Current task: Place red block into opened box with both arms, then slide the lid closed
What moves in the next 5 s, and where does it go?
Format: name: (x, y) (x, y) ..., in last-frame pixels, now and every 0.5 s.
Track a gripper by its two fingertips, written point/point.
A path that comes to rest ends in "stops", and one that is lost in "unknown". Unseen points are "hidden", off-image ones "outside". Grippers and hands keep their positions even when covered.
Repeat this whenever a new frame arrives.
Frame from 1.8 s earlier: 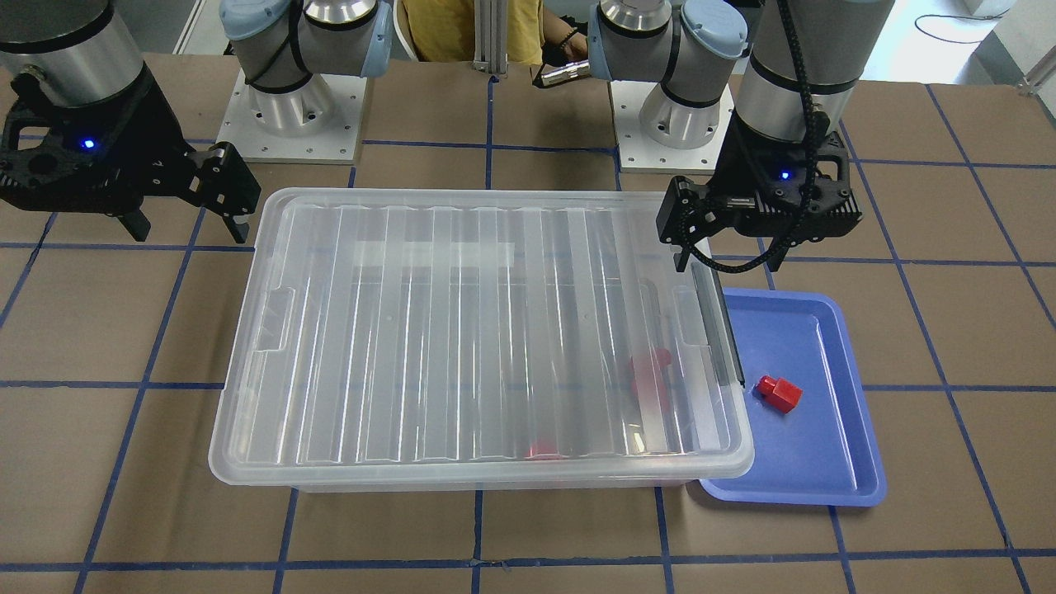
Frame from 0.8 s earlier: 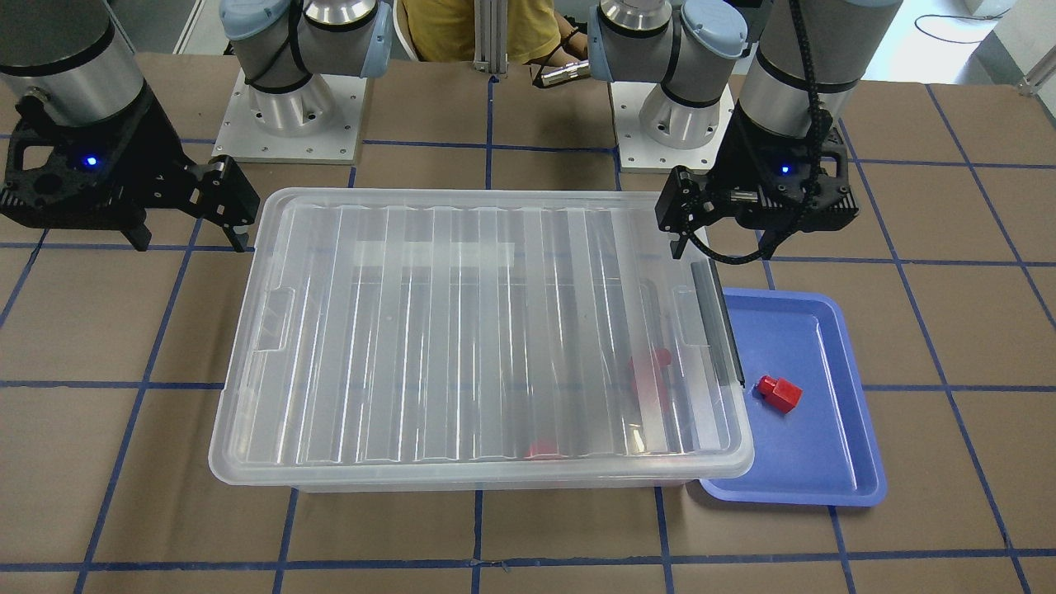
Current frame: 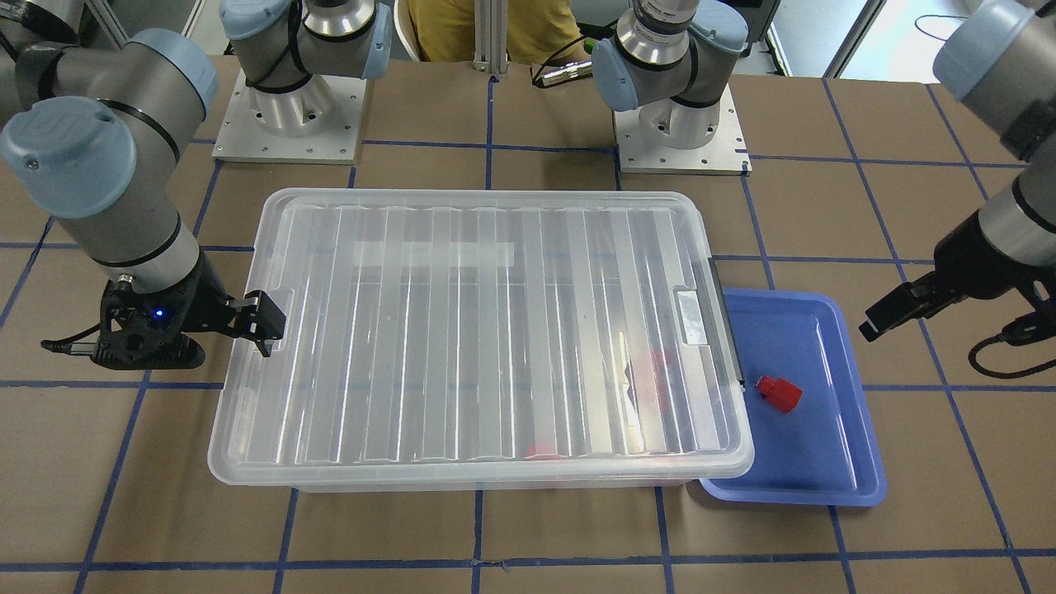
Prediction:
clear plastic lid: (482, 335) (467, 335) (448, 335) (437, 335) (409, 335) (382, 335) (360, 335) (347, 334) (334, 333) stops
red block: (779, 393) (779, 393) (779, 393) (781, 392) (790, 388) (799, 385) (771, 372) (700, 349) (628, 326) (628, 330) (627, 341)
robot's left gripper: (920, 312)/(864, 331) (895, 359)/(855, 388) (831, 386)/(799, 423) (806, 384)/(775, 420) (788, 391)/(769, 412) (804, 394)/(790, 406) (829, 362)/(810, 373) (717, 351)/(695, 361) (649, 342)/(626, 350) stops
robot's right gripper: (267, 349)/(191, 351) (245, 356)/(169, 357) (218, 357)/(142, 358) (193, 358)/(117, 357) (165, 358)/(89, 355) (136, 357)/(61, 351) (123, 357)/(47, 350) (109, 356)/(34, 348) (97, 354)/(23, 345) (91, 352)/(16, 343) (83, 346)/(6, 336)

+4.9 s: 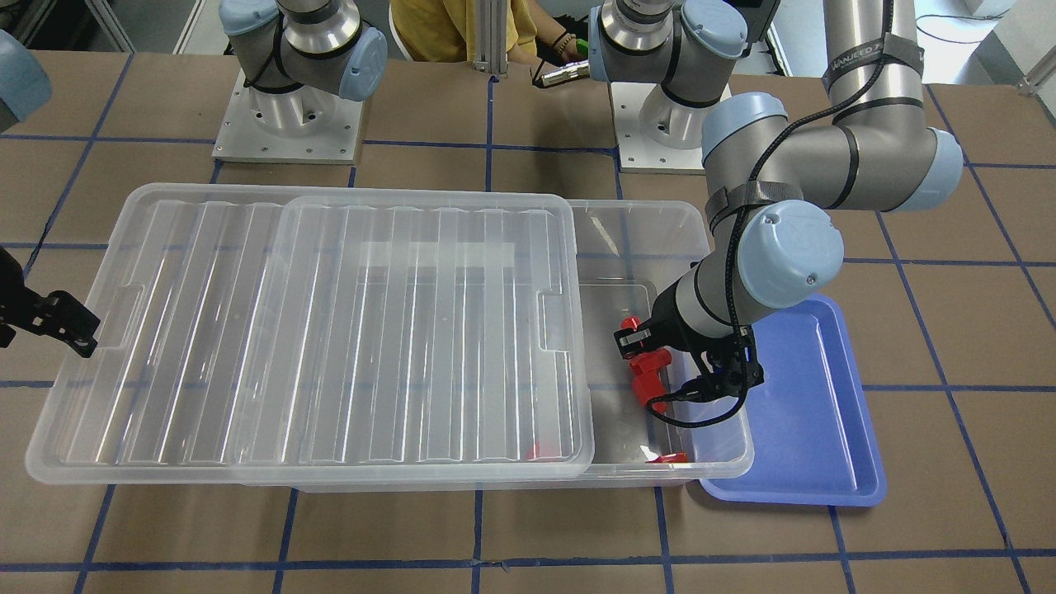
clear plastic lid: (328, 333) (328, 333) (328, 333) (328, 333) (328, 333) (328, 333) (328, 333) (330, 333) (352, 333) (373, 333) (415, 334)
red block: (630, 333) (618, 358) (610, 375) stops
robot's left gripper: (647, 347)/(625, 354) (667, 345)/(621, 358) (709, 303)/(642, 317) (770, 231)/(689, 234) (779, 228)/(697, 230) stops
robot's right gripper: (88, 350)/(12, 340) (67, 314)/outside (146, 234)/(56, 223) (233, 219)/(144, 206) (133, 239)/(41, 222) (4, 279)/outside (30, 319)/outside (61, 320)/outside (82, 320)/(10, 316) (128, 319)/(56, 314) (174, 323)/(102, 316)

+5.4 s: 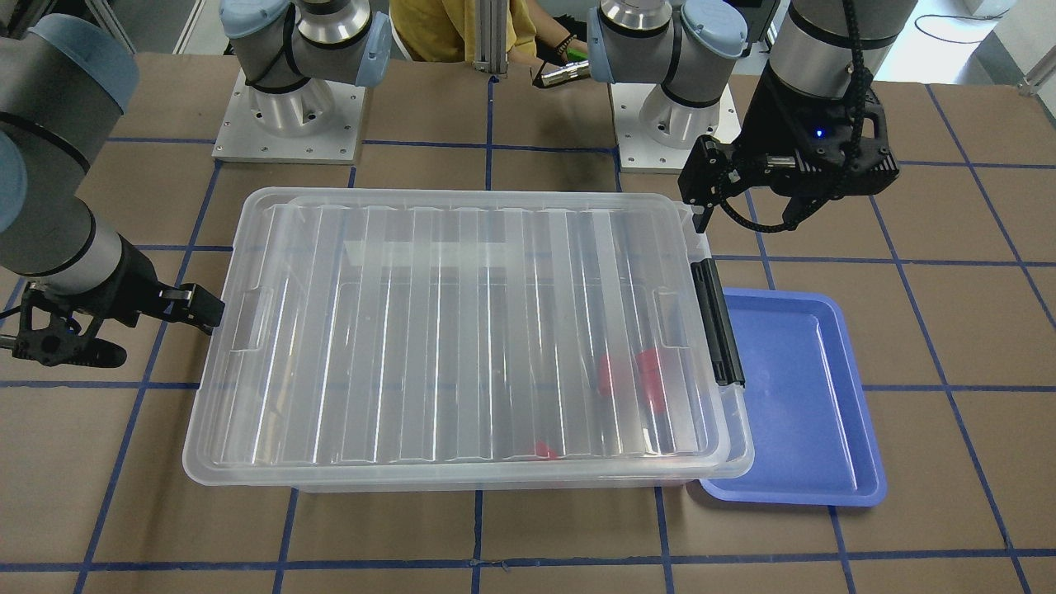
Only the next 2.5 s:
robot's right gripper: (209, 327)/(137, 319) (227, 331)/(153, 324) (201, 333)/(119, 327) (170, 257)/(77, 247) (256, 220)/(166, 207) (276, 221)/(188, 209)

